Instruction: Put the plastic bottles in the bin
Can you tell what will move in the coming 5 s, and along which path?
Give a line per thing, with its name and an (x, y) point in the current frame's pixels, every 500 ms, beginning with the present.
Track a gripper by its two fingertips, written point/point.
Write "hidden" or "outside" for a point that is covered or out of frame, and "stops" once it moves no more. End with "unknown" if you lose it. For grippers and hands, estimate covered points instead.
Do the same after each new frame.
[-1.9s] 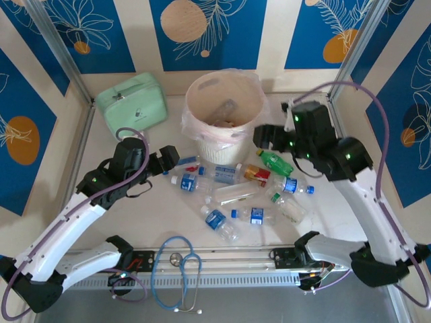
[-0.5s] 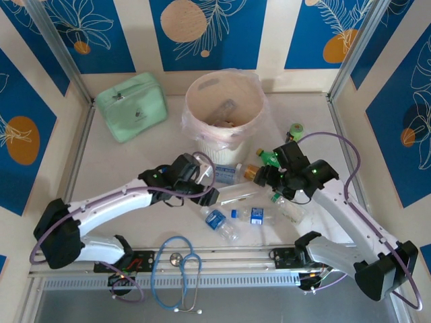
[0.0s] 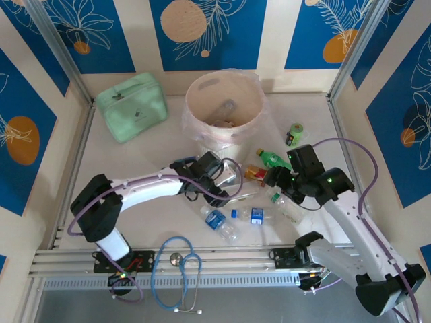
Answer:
clear square bottle with white cap: (233, 194) (233, 193) (233, 192) (236, 187) (241, 178) (236, 173) (234, 172) (229, 168) (229, 147) (232, 114) (232, 103)
robot's left gripper: (215, 185)/(226, 199) (224, 190)/(231, 205) (222, 193)/(228, 206) (227, 191)/(232, 204) (223, 182)/(230, 196) (219, 179)/(228, 192) (218, 178)/(227, 191) (217, 169)/(232, 192) (174, 139)/(199, 157) (154, 153)/(182, 155) (149, 164)/(175, 159)
robot's right gripper: (269, 180)/(286, 191) (272, 178)/(289, 189) (275, 176)/(291, 188) (276, 175)/(292, 187) (271, 158)/(287, 170) (254, 162)/(268, 171) (244, 162)/(255, 167) (244, 160)/(253, 164) (251, 113)/(260, 117) (249, 80)/(258, 87) (247, 80)/(262, 92)

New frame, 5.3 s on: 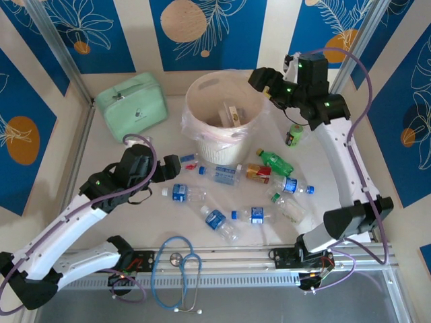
blue-label bottle with white cap: (222, 224) (222, 224) (222, 224) (222, 224) (222, 224) (222, 224) (222, 224) (222, 223) (226, 184) (233, 121) (228, 103)
robot's left gripper: (149, 166)/(174, 161) (143, 176)/(167, 167) (148, 181)/(169, 170) (151, 183)/(171, 173) (153, 185)/(172, 174) (148, 191)/(166, 178) (143, 196)/(160, 182) (142, 197)/(157, 182) (142, 197)/(158, 183) (144, 194)/(159, 180) (145, 194)/(161, 180)
robot's right gripper: (251, 79)/(265, 91) (268, 124)/(285, 132) (282, 163)/(301, 175) (286, 176)/(302, 188) (249, 198)/(269, 201) (219, 224)/(236, 215) (210, 224)/(225, 212) (212, 224)/(223, 214) (201, 209)/(212, 198) (214, 121)/(229, 117) (231, 77)/(243, 82)

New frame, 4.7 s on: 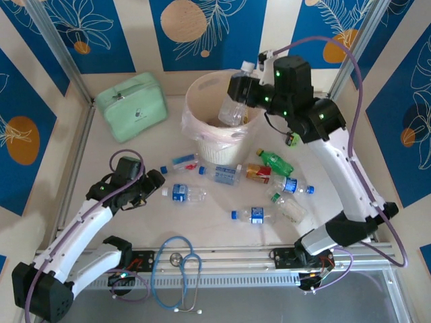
blue-label bottle with white cap: (236, 96) (222, 109) (208, 121) stops
robot's left gripper: (145, 194)/(160, 180) (146, 193)/(161, 180) (146, 193)/(162, 180) (147, 192)/(162, 179) (148, 192)/(163, 180) (150, 191)/(164, 178) (156, 201)/(169, 187) (169, 197)/(182, 183) (175, 197)/(187, 184) (177, 196)/(187, 186) (178, 189)/(187, 178)
robot's right gripper: (231, 85)/(246, 87) (224, 81)/(237, 87) (219, 79)/(235, 87) (251, 106)/(270, 111) (280, 161)/(300, 170) (258, 196)/(279, 200) (256, 199)/(276, 203) (237, 197)/(256, 198) (234, 197)/(252, 196) (234, 195)/(252, 195) (232, 192)/(251, 192)

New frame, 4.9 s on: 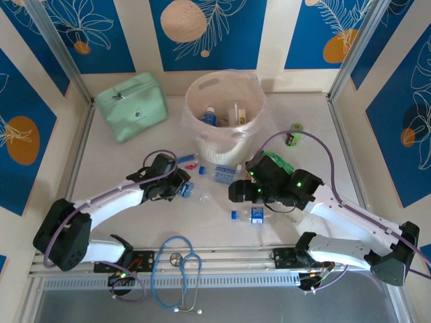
blue-label bottle with white cap: (190, 191) (189, 182) (195, 170) (196, 167) (197, 160) (202, 137) (221, 100) (232, 92) (222, 117) (220, 122) (220, 122)
robot's left gripper: (178, 191)/(187, 180) (177, 179)/(185, 169) (184, 164)/(191, 155) (186, 156)/(192, 148) (186, 156)/(192, 146) (176, 153)/(189, 141) (151, 157)/(170, 146) (154, 162)/(173, 152) (154, 163)/(173, 152) (156, 165)/(174, 155) (157, 167)/(175, 158)
robot's right gripper: (233, 193)/(252, 193) (217, 190)/(236, 189) (199, 177)/(217, 176) (195, 176)/(210, 176) (195, 176)/(206, 176) (198, 171)/(210, 171) (220, 107)/(233, 110) (234, 99)/(250, 104) (246, 94)/(265, 100) (279, 134)/(300, 143) (276, 178)/(295, 188)

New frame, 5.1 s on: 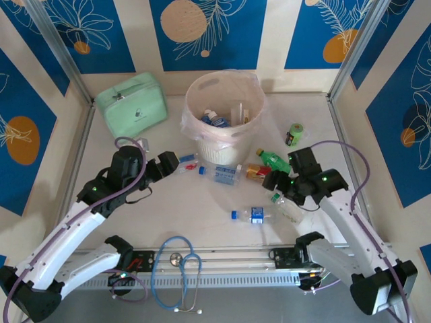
small blue-capped bottle with blue and white label: (254, 215) (254, 215) (250, 215) (242, 214) (235, 212) (227, 209) (228, 209) (228, 210) (226, 177) (224, 137) (222, 96)
robot's left gripper: (157, 168)/(175, 158) (159, 170)/(176, 160) (159, 173)/(176, 163) (159, 176)/(177, 166) (168, 180)/(184, 175) (205, 192)/(222, 207) (219, 199)/(229, 221) (224, 203)/(230, 219) (226, 204)/(230, 216) (236, 176)/(244, 189) (213, 100)/(230, 108)
robot's right gripper: (269, 185)/(288, 194) (270, 196)/(291, 207) (255, 210)/(276, 217) (235, 206)/(256, 210) (234, 202)/(256, 204) (262, 184)/(281, 194) (267, 183)/(286, 196) (271, 184)/(288, 197) (275, 182)/(291, 196) (283, 174)/(299, 189) (283, 172)/(297, 187)

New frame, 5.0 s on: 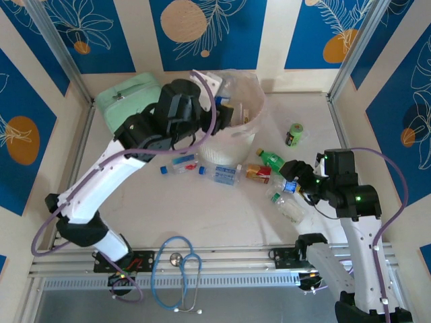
small blue-capped bottle with blue and white label: (222, 96) (222, 85) (222, 99) (223, 116) stops
clear bottle with green cap: (289, 208) (289, 208) (289, 208) (289, 208) (289, 208) (289, 208) (287, 208) (280, 208) (267, 211) (266, 213) (266, 215)
robot's left gripper: (214, 100)/(230, 109) (214, 79)/(229, 84) (213, 97)/(233, 102) (200, 79)/(225, 83) (170, 135)/(192, 139) (165, 172)/(184, 169) (168, 170)/(186, 167) stops
robot's right gripper: (283, 172)/(297, 187) (280, 175)/(294, 189) (280, 176)/(294, 190) (280, 175)/(294, 190) (283, 171)/(299, 187) (290, 172)/(305, 188) (287, 194)/(304, 210) (273, 195)/(291, 209) (264, 196)/(285, 205) (258, 205)/(279, 208) (258, 211)/(275, 213)

